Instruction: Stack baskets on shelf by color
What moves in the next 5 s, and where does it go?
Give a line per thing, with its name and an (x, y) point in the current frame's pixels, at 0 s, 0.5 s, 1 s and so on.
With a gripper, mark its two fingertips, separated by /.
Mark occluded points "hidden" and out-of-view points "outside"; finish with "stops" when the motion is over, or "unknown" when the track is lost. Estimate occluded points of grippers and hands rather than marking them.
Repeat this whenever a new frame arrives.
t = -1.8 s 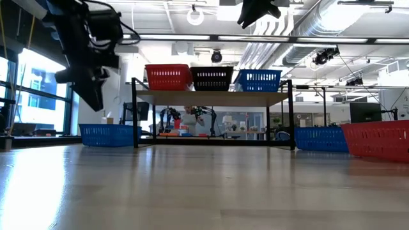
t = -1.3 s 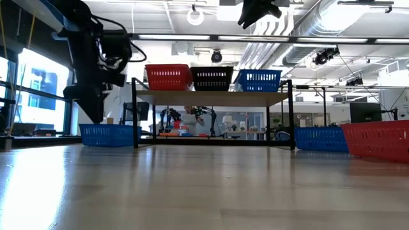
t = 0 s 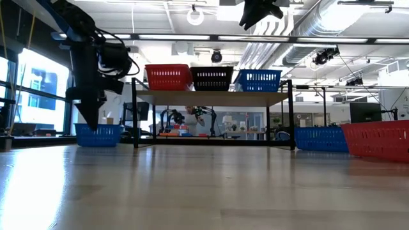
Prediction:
blue plastic basket: (98, 135) (94, 128) (92, 103) (107, 63) (122, 32) (138, 20) (155, 19) (164, 18) (167, 17) (167, 13) (166, 10)
robot's left gripper: (94, 130)/(94, 130) (90, 119)/(90, 119) (89, 95)/(89, 95) (103, 55)/(103, 55) (114, 21)/(114, 21) (127, 14)/(127, 14) (141, 15)/(141, 15) (147, 18)/(147, 18) (147, 16)/(147, 16) (152, 7)/(152, 7) (154, 7)/(152, 11)
robot's right gripper: (241, 26)/(244, 28) (241, 26)/(244, 28) (241, 25)/(244, 28) (239, 24)/(243, 27) (234, 14)/(239, 20) outside/(236, 6) outside outside/(203, 2) outside/(196, 4) (187, 3)/(194, 11) (189, 8)/(189, 9)

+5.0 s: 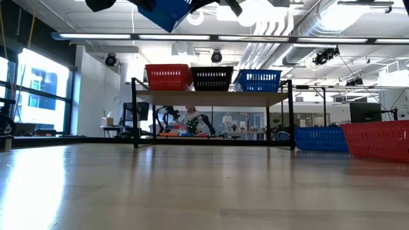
blue plastic basket: (166, 10) (178, 16) (200, 19) (228, 26) (249, 38) (259, 45) (253, 44) (242, 33) (256, 49) (257, 59) (258, 63)
robot's left gripper: (154, 7)/(152, 11) (155, 1)/(150, 12) (153, 2)/(150, 10) (153, 22)/(153, 29) (151, 38)/(151, 44) (148, 51)/(150, 54) (147, 54)/(148, 57) (146, 57)/(147, 60) stops
robot's right gripper: (189, 8)/(189, 9) (197, 17)/(197, 17) (215, 19)/(215, 19) (241, 28)/(241, 28) (261, 42)/(261, 42) (269, 49)/(269, 49) (264, 48)/(264, 48) (255, 40)/(255, 40) (266, 52)/(266, 52) (269, 63)/(269, 63) (268, 66)/(268, 66)

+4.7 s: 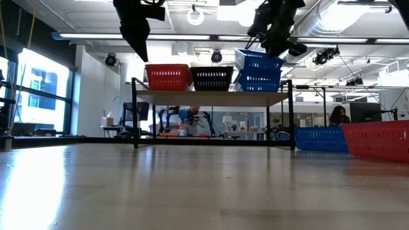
blue plastic basket: (258, 63) (258, 63) (258, 63) (259, 79) stops
robot's left gripper: (146, 59)/(146, 62) (146, 59)/(146, 62) (146, 59)/(146, 62) (146, 59)/(146, 62) (146, 59)/(147, 62) (145, 60)/(148, 62) (145, 62)/(149, 62) (147, 56)/(149, 55) (138, 39)/(138, 35) (132, 28)/(130, 22) (133, 23)/(133, 15)
robot's right gripper: (269, 66)/(269, 66) (268, 66)/(268, 66) (268, 65)/(268, 65) (267, 66)/(272, 68) (270, 62)/(274, 64) (270, 51)/(274, 53) (294, 46)/(298, 48) (315, 47)/(321, 50) (332, 31)/(339, 35) (380, 4)/(388, 9) outside

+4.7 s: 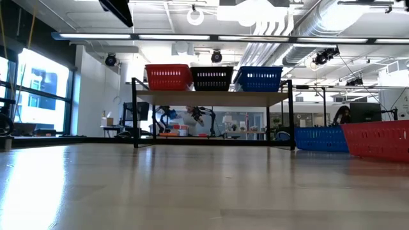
black plastic basket: hidden hidden hidden hidden hidden hidden hidden hidden (390, 118) (320, 51) (239, 34)
robot's left gripper: (131, 26)/(129, 19) (133, 23)/(134, 15) (132, 24)/(134, 14) (132, 24)/(135, 14) (132, 24)/(135, 14) (131, 23)/(133, 12) (131, 23)/(133, 12) (131, 23)/(133, 13) (131, 23)/(134, 13) (135, 26)/(140, 19) (138, 38)/(143, 35)
robot's right gripper: outside outside outside outside outside outside outside outside outside (400, 38)/(401, 38) (263, 39)/(263, 39)

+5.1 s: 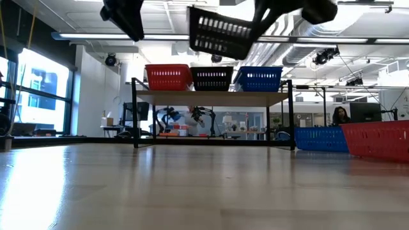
black plastic basket: (222, 34) (202, 26) (211, 27) (217, 41) (210, 50) (211, 60) (214, 64) (213, 76) stops
robot's left gripper: (138, 41)/(143, 39) (135, 47)/(140, 46) (135, 47)/(140, 46) (135, 47)/(140, 46) (135, 47)/(141, 46) (135, 47)/(141, 46) (135, 47)/(140, 46) (135, 47)/(141, 46) (136, 48)/(141, 45) (138, 40)/(142, 36) (138, 35)/(142, 30)
robot's right gripper: (252, 39)/(252, 39) (224, 29)/(224, 29) (229, 29)/(229, 29) (235, 39)/(235, 39) (227, 51)/(227, 51) (229, 59)/(229, 59) (233, 61)/(233, 61) (230, 58)/(236, 60) (246, 41)/(251, 44) (258, 33)/(264, 35) (309, 39)/(316, 41)

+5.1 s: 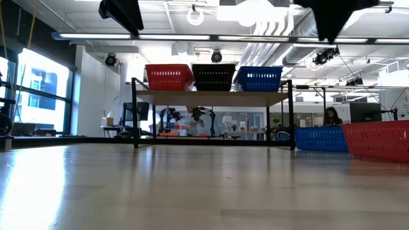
red plastic basket: (386, 141) (386, 141) (386, 141) (386, 141) (385, 141) (384, 141) (382, 140) (359, 114) (311, 69) (272, 50) (243, 47)
robot's left gripper: (138, 35)/(142, 30) (137, 36)/(142, 30) (137, 36)/(142, 29) (137, 36)/(142, 29) (137, 36)/(142, 29) (136, 36)/(142, 29) (136, 36)/(142, 29) (134, 36)/(144, 28) (150, 25)/(161, 13) (165, 26)/(177, 13) (167, 24)/(179, 11)
robot's right gripper: (321, 42)/(328, 43) (376, 63)/(385, 64) outside outside outside outside outside outside (351, 69)/(351, 69) (305, 45)/(305, 45) (275, 52)/(275, 52)

